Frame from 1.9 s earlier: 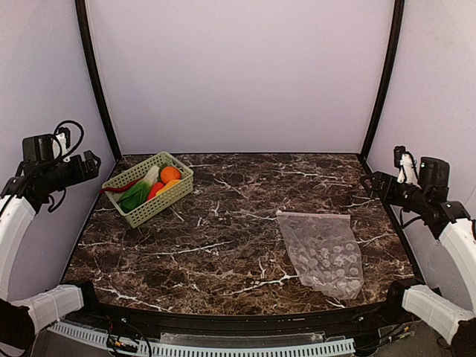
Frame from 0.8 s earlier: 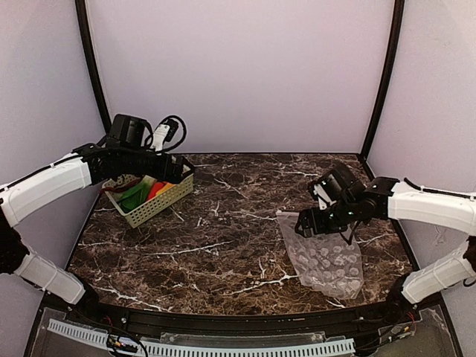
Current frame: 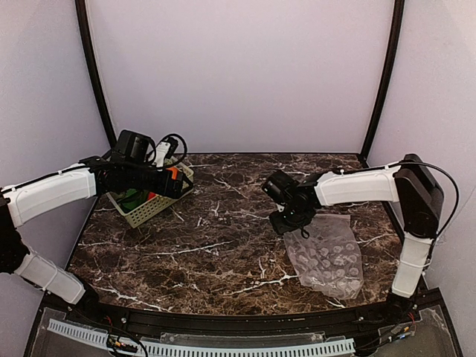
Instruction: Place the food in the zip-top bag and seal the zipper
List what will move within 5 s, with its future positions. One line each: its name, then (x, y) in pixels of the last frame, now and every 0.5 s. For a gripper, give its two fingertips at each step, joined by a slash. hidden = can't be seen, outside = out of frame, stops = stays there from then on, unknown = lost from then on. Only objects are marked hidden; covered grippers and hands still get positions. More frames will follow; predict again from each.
clear zip-top bag: (323, 251) (326, 253) (319, 246) (287, 243) (263, 244) (255, 245) (247, 245) (240, 234) (245, 258) (249, 263) (251, 265)
left gripper: (192, 183)/(188, 190) (192, 183)/(188, 190) (196, 183)/(193, 189) (211, 188)/(209, 193) (219, 194)/(217, 198) (216, 197)/(215, 201) (212, 199)/(211, 202) (208, 189)/(208, 193) (219, 207)/(218, 212) (221, 215)/(219, 220) (222, 218)/(220, 222)
right gripper: (274, 226)/(281, 234) (281, 234)/(285, 237) (280, 224)/(283, 227) (253, 226)/(256, 230) (230, 227)/(233, 232) (218, 223)/(226, 235) (208, 218)/(222, 239) (228, 197)/(250, 221) (256, 174)/(247, 194) (246, 188)/(244, 202) (241, 199)/(242, 207)

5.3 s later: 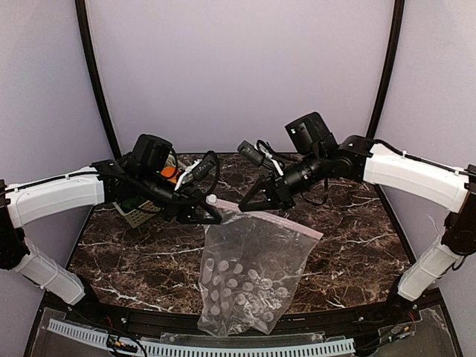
clear zip-top bag: (253, 266) (253, 260) (252, 260) (252, 260) (251, 260) (248, 260) (248, 260) stops
left gripper: (222, 219)/(221, 222) (218, 211)/(216, 216) (219, 207)/(218, 212) (219, 203)/(219, 207) stops
right gripper: (239, 205)/(240, 210) (243, 200)/(245, 204) (244, 200)/(245, 205) (244, 201)/(245, 205) (237, 198)/(239, 203) (226, 193)/(227, 200) (220, 193)/(221, 199) (218, 193)/(219, 198) stops

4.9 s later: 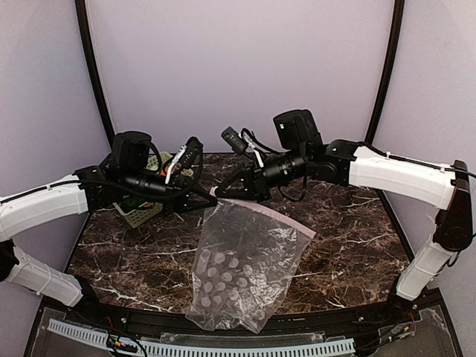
clear zip-top bag: (245, 259) (243, 259) (240, 260) (239, 261) (238, 261) (237, 262) (236, 262) (235, 262) (234, 262) (234, 262) (235, 266)
right gripper: (215, 192)/(216, 196) (216, 193)/(217, 197) (216, 193)/(217, 198) (216, 195)/(218, 199) (217, 196)/(219, 200) (218, 197)/(220, 201) (220, 198)/(221, 202) (221, 199)/(222, 203) (222, 199)/(224, 204) (224, 200)/(226, 205) (229, 206)/(230, 211)

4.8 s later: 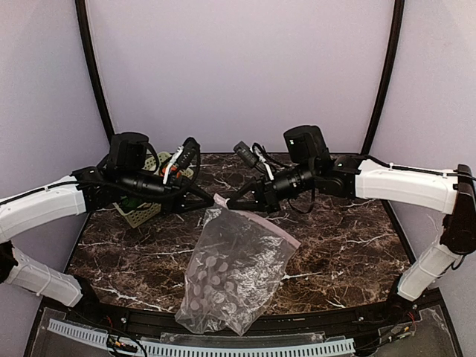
clear zip-top bag: (234, 264) (236, 268) (235, 271) (235, 271) (235, 270) (235, 269) (235, 267) (233, 264) (229, 263) (225, 261) (219, 259)
left gripper: (214, 200)/(213, 205) (213, 192)/(213, 205) (218, 200)/(218, 208) (220, 205)/(220, 210) (220, 205)/(220, 210) (219, 203)/(218, 207) (216, 198)/(215, 201) (211, 192)/(210, 196) (208, 188)/(207, 191) (203, 185)/(203, 189) (200, 182)/(199, 186)
right gripper: (227, 203)/(228, 208) (231, 210)/(232, 214) (228, 216)/(229, 220) (227, 215)/(229, 220) (226, 214)/(228, 218) (225, 211)/(227, 216) (224, 207)/(226, 212) (227, 205)/(228, 210) stops

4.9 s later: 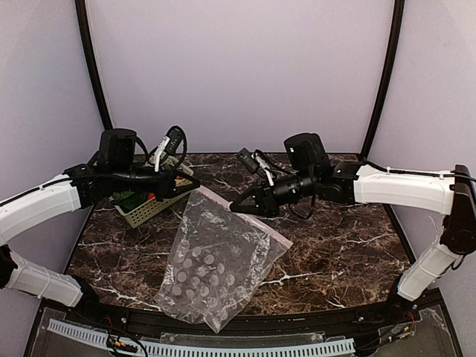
clear zip-top bag: (219, 259) (214, 256) (212, 254) (209, 252) (206, 250) (202, 246) (198, 243) (195, 241) (194, 240) (191, 239) (190, 232)
left gripper: (200, 182)/(199, 186) (196, 180)/(196, 183) (193, 177)/(192, 180) (190, 175)/(189, 179) (187, 173)/(186, 177) (183, 170)/(182, 174) (180, 167)/(179, 171) (177, 166)/(176, 169) (176, 165)/(175, 168) (174, 164)/(173, 167) (174, 160)/(173, 163)
right gripper: (230, 206)/(231, 210) (230, 206)/(232, 210) (233, 207)/(234, 211) (235, 208)/(236, 213) (236, 209)/(238, 213) (238, 211)/(240, 215) (240, 213)/(242, 217) (242, 215)/(244, 219) (244, 216)/(246, 220) (247, 218)/(248, 222) (252, 224)/(253, 229)

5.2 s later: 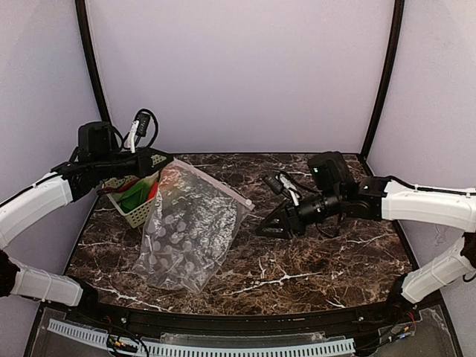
clear zip-top bag: (190, 227) (215, 247) (218, 255) (218, 256) (218, 257) (214, 258) (210, 260) (209, 259) (210, 250) (252, 203) (322, 162)
left gripper: (174, 157)/(173, 160) (198, 177)/(198, 180) (203, 186)/(202, 189) (204, 187)/(203, 191) (204, 187)/(203, 191) (204, 187)/(203, 191) (204, 187)/(203, 191) (204, 187)/(203, 191) (202, 182)/(203, 192) (190, 166)/(198, 182) (189, 155)/(195, 161)
right gripper: (256, 229)/(257, 234) (269, 212)/(271, 217) (262, 213)/(264, 218) (260, 217)/(262, 222) (259, 218)/(262, 223) (258, 223)/(261, 228) (251, 225)/(255, 232) (241, 218)/(237, 228) (240, 211)/(235, 219) (282, 175)/(278, 181) (328, 148)/(327, 152)

